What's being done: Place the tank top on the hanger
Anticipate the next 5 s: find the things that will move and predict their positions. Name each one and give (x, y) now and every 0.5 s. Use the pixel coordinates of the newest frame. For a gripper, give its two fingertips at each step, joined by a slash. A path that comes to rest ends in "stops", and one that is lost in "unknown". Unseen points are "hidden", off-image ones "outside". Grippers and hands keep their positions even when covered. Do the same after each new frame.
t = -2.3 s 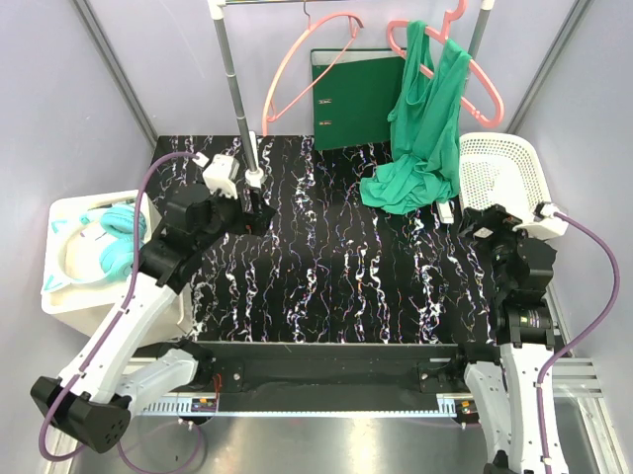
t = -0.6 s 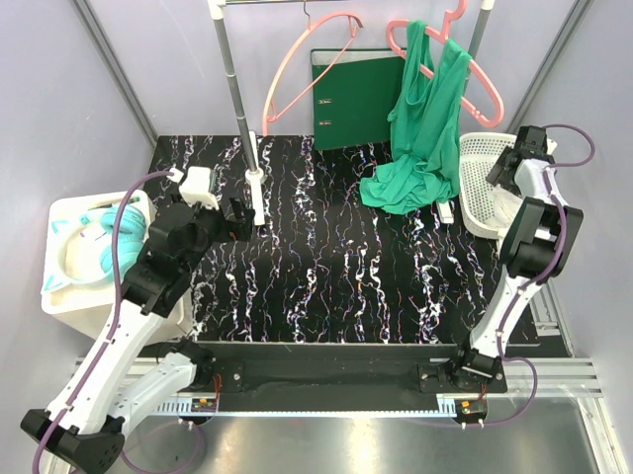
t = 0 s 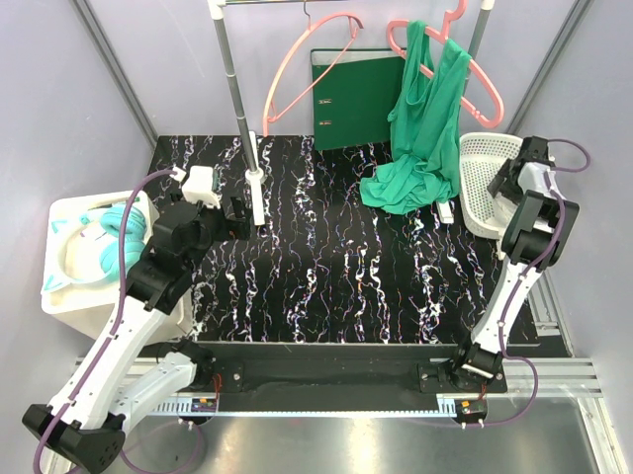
white tank top: (508, 200) (506, 197) (526, 197) (499, 207) (442, 217) (375, 230) (350, 251) (332, 270) stops
robot's left gripper: (212, 205)/(250, 209) (211, 205)/(249, 209) (211, 205)/(248, 209) (208, 205)/(246, 208) (202, 207)/(240, 209) (202, 208)/(240, 209) (203, 209)/(242, 210) (219, 215)/(255, 215) (282, 238)/(310, 238) (314, 205)/(330, 206) (313, 210)/(326, 212)
robot's right gripper: (496, 197)/(523, 211) (505, 198)/(505, 198) (543, 151)/(543, 151) (539, 165)/(539, 165) (467, 164)/(467, 164) (389, 190)/(389, 190) (330, 215)/(330, 215) (341, 251)/(373, 246) (353, 252)/(382, 252) (357, 259)/(386, 259) (359, 259)/(387, 260)

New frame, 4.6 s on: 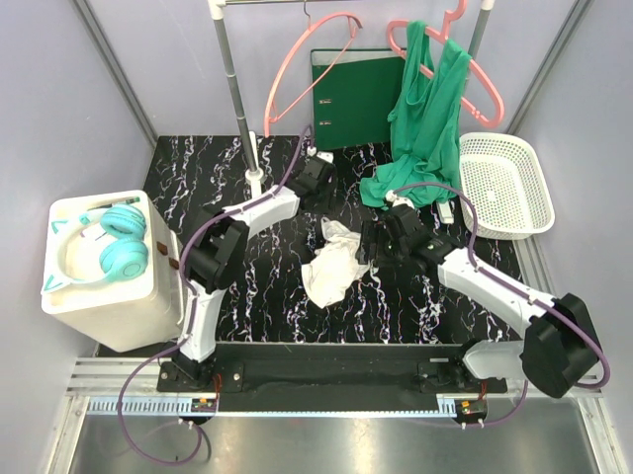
white tank top: (332, 267) (332, 267) (332, 267) (332, 267) (327, 247) (329, 216) (344, 210) (326, 238) (310, 261) stops
robot's left gripper: (313, 207)/(328, 208) (313, 214)/(324, 215) (313, 215)/(322, 216) (323, 220)/(325, 220) (324, 186)/(324, 186) (308, 93)/(308, 93) (361, 123)/(361, 123) (270, 175)/(271, 175) (236, 244)/(271, 246) (227, 239)/(263, 242) (225, 248)/(260, 250)
robot's right gripper: (358, 256)/(386, 257) (358, 259)/(387, 261) (359, 261)/(387, 262) (359, 262)/(387, 264) (359, 262)/(387, 263) (358, 256)/(387, 257) (362, 248)/(392, 250) (366, 249)/(397, 250) (351, 219)/(381, 218) (285, 129)/(317, 127) (258, 97)/(291, 97)

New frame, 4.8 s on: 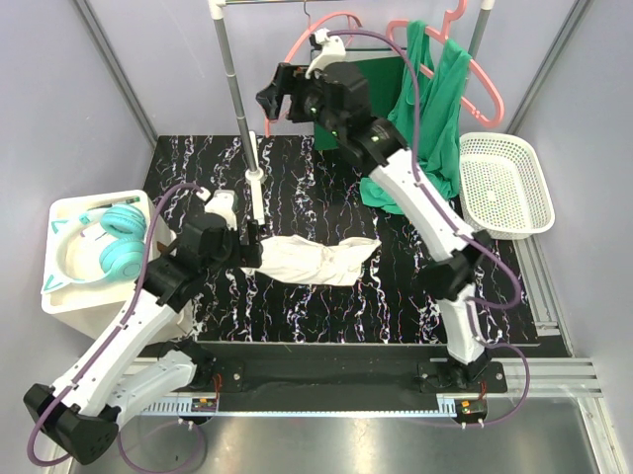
pink hanger with metal hook: (308, 65) (315, 66) (323, 67) (329, 65) (330, 56) (332, 76) (344, 135) (358, 190) (362, 219) (362, 223) (359, 219)
robot's left gripper: (225, 244)/(261, 247) (224, 247)/(259, 250) (223, 247)/(259, 249) (223, 247)/(259, 249) (223, 247)/(259, 249) (222, 247)/(258, 249) (231, 242)/(265, 242) (254, 234)/(278, 234) (247, 246)/(260, 245) (255, 252)/(257, 252) (253, 228)/(253, 228)
robot's right gripper: (258, 97)/(290, 95) (269, 100)/(301, 100) (294, 95)/(319, 94) (312, 100)/(317, 99) (319, 89)/(323, 89) (322, 102)/(326, 101) (344, 145)/(348, 144) (364, 224)/(367, 223) (363, 233)/(367, 232) (364, 237)/(367, 236) (368, 230)/(371, 229)

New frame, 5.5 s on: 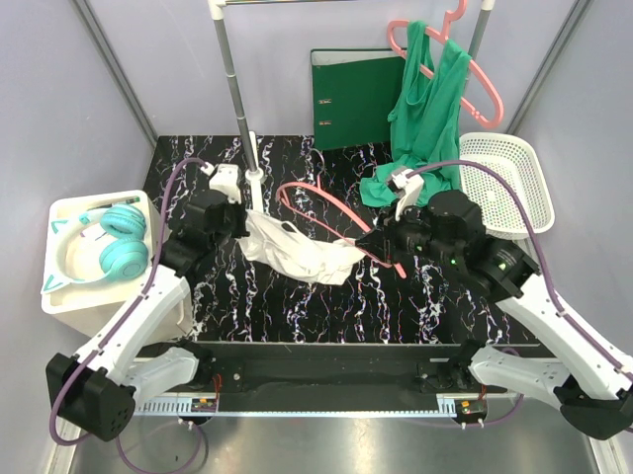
pink hanger with metal hook: (338, 223) (340, 231) (350, 231) (370, 223) (380, 219) (379, 220) (357, 225) (337, 231) (321, 237) (314, 237) (308, 237)
robot's left gripper: (245, 213)/(245, 213) (249, 222)/(252, 222) (252, 239)/(255, 239) (278, 235)/(291, 237) (276, 238)/(288, 240) (276, 243)/(282, 245) (274, 228)/(274, 228) (255, 219)/(255, 219) (249, 211)/(249, 211) (258, 213)/(258, 213) (265, 193)/(265, 193)
robot's right gripper: (357, 240)/(360, 238) (363, 246)/(365, 244) (360, 249)/(363, 248) (384, 227)/(387, 226) (384, 229)/(388, 229) (384, 230)/(388, 230) (374, 240)/(376, 239) (358, 249)/(360, 248) (351, 252)/(353, 251) (347, 254)/(348, 253) (342, 253)/(343, 251)

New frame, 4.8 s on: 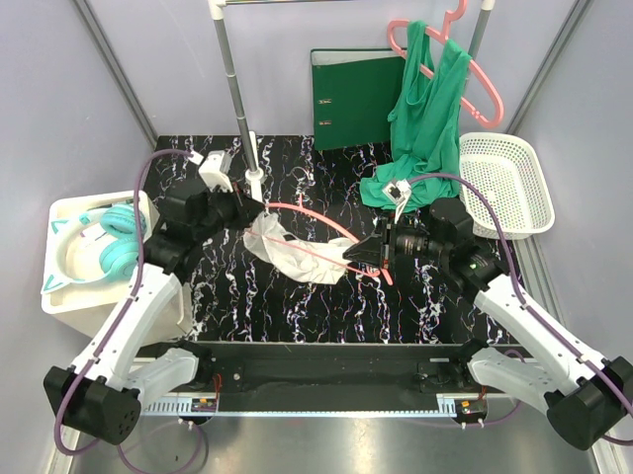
white tank top: (295, 254) (298, 251) (302, 257) (304, 260) stops
pink hanger with metal hook: (312, 237) (305, 237) (306, 236) (306, 235) (305, 236) (297, 239) (276, 243) (265, 250) (258, 257) stops
robot's left gripper: (263, 205)/(263, 205) (275, 186)/(275, 186) (274, 191)/(291, 194) (284, 191)/(306, 199) (302, 192)/(302, 192) (292, 198)/(292, 198) (269, 205)/(269, 205) (240, 216)/(240, 216) (237, 220)/(237, 220) (238, 221)/(238, 221) (243, 221)/(243, 221)
robot's right gripper: (344, 254)/(345, 252) (341, 253)/(342, 251) (340, 250)/(341, 248) (337, 248)/(338, 246) (336, 248)/(337, 247) (333, 251)/(335, 249) (333, 244)/(350, 234) (329, 226)/(347, 226) (299, 243)/(312, 241) (301, 252)/(306, 251) (324, 246)/(325, 246)

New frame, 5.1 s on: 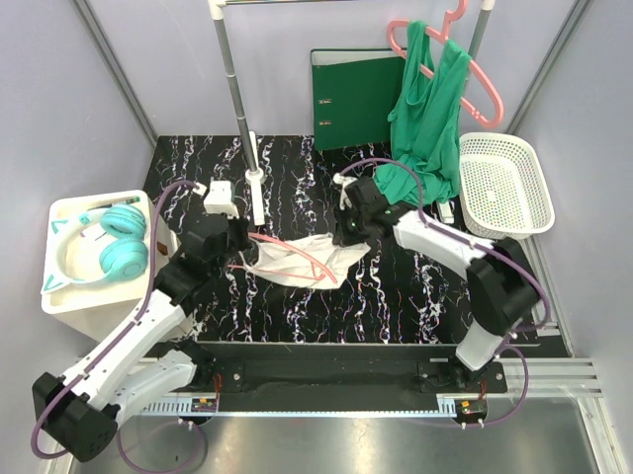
white tank top: (306, 262) (309, 269) (310, 272) (312, 273) (313, 274) (312, 274) (311, 274) (313, 273) (313, 272) (314, 271) (318, 270)
pink hanger with metal hook: (261, 254) (265, 253) (266, 252) (264, 252) (263, 252) (263, 252) (263, 252) (263, 252) (267, 253) (273, 255) (292, 248)
robot's left gripper: (245, 220)/(245, 220) (256, 220)/(256, 220) (258, 220)/(258, 220) (255, 219)/(255, 219) (255, 219)/(255, 219) (255, 219)/(255, 219) (255, 220)/(255, 220) (255, 220)/(255, 220) (259, 221)/(259, 221) (268, 224)/(268, 224) (286, 212)/(286, 212)
robot's right gripper: (336, 243)/(336, 243) (353, 280)/(369, 279) (355, 289)/(374, 289) (350, 262)/(372, 266) (362, 287)/(375, 289) (352, 288)/(364, 289) (351, 285)/(357, 285) (365, 293)/(365, 293) (363, 272)/(363, 272) (347, 251)/(347, 251) (315, 242)/(315, 242)

